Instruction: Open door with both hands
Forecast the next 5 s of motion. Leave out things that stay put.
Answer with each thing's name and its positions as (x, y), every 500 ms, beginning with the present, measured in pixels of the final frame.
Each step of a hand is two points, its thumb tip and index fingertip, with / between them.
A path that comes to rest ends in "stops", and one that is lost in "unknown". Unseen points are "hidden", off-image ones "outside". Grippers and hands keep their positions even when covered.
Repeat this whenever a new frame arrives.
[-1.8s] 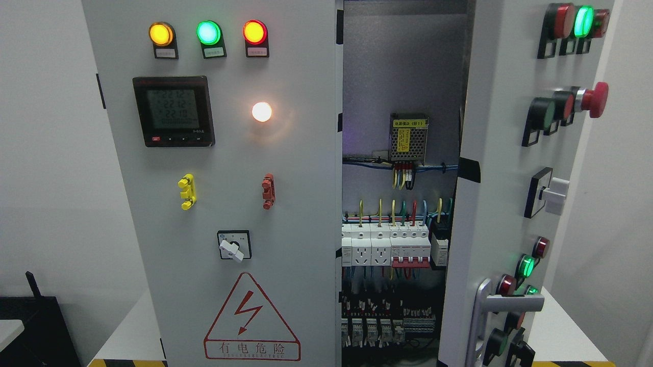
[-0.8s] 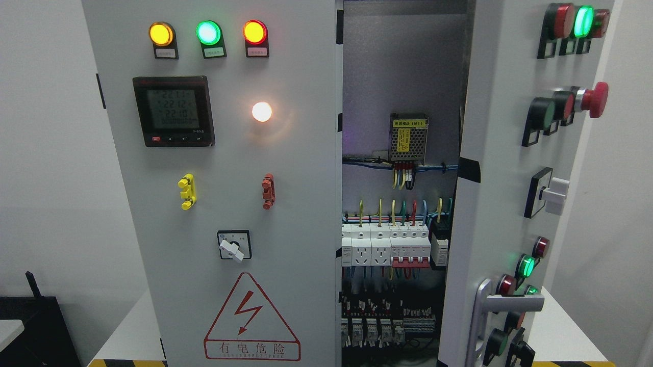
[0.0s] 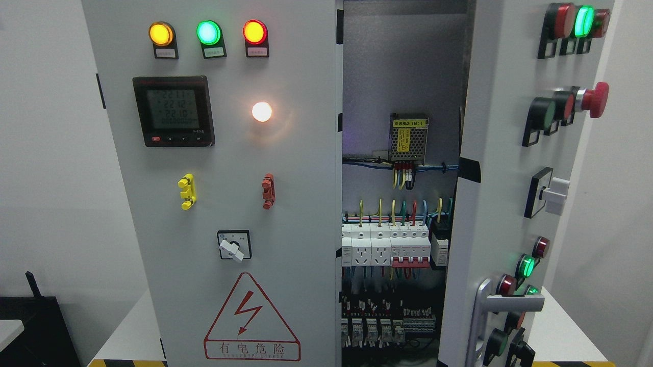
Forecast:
left robot hand: outside outside outside outside outside (0, 366)/(21, 360) (0, 342)/(46, 333) (1, 295)/(96, 287) (13, 242)/(157, 245) (60, 199)/(196, 216) (116, 155)/(242, 183)

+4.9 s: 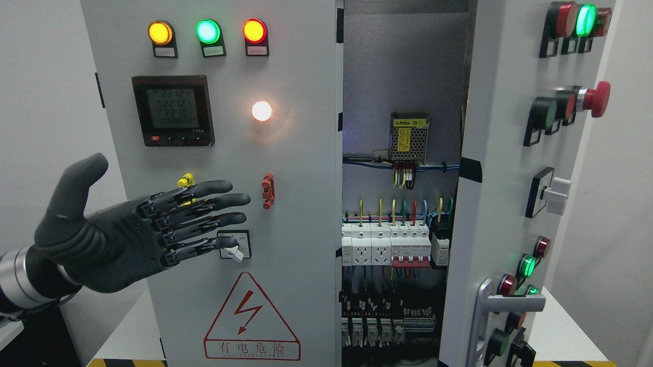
grey cabinet door with handle and push buttons: (524, 186) (524, 186) (524, 186) (524, 186) (524, 186) (539, 186) (558, 186) (579, 186) (596, 190) (605, 196) (610, 200)
left robot hand: (102, 159)/(231, 186) (180, 135)/(295, 172) (261, 125)/(365, 171) (335, 134)/(432, 186) (386, 137)/(474, 192) (428, 145)/(502, 202) (462, 151)/(533, 208) (494, 153)/(567, 211) (532, 148)/(609, 210) (581, 145)/(648, 210) (640, 151)/(652, 218)

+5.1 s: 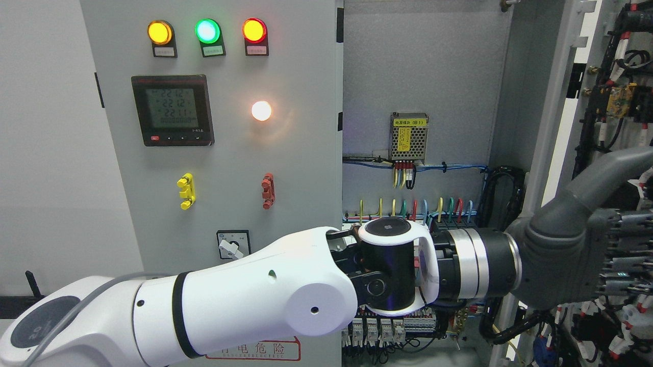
left robot hand: (652, 152)/(652, 220) (652, 163)/(652, 231) (652, 164)/(652, 231) (630, 162)/(645, 227) (515, 154)/(590, 213) (377, 214)/(458, 261) (255, 289)/(335, 327) outside outside outside outside

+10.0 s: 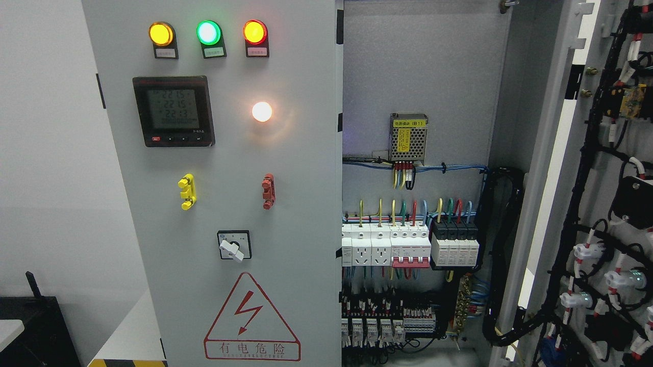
right robot hand: outside outside outside outside (381, 343)/(366, 315) (373, 326)/(360, 303) (364, 309)/(351, 291) (360, 299)/(346, 282) (360, 291)/(345, 277) stops

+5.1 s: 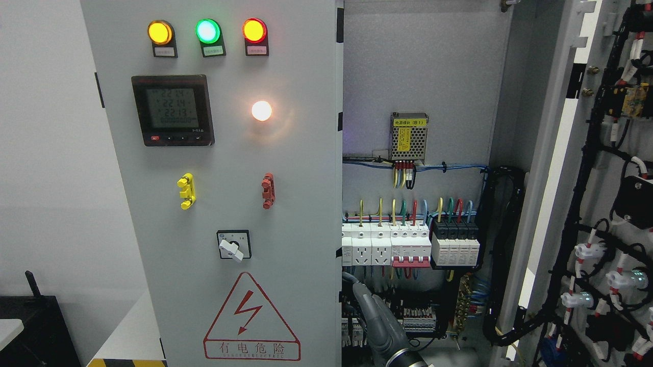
right robot hand: (358, 286)/(342, 273) (357, 286)/(340, 274) (360, 285)/(342, 274) (363, 284)/(342, 273) (363, 284)/(341, 274) (364, 283)/(340, 274) (364, 281)/(339, 272) (363, 278)/(337, 270) (361, 280)/(335, 272) (357, 281)/(331, 274) (353, 282)/(328, 275)

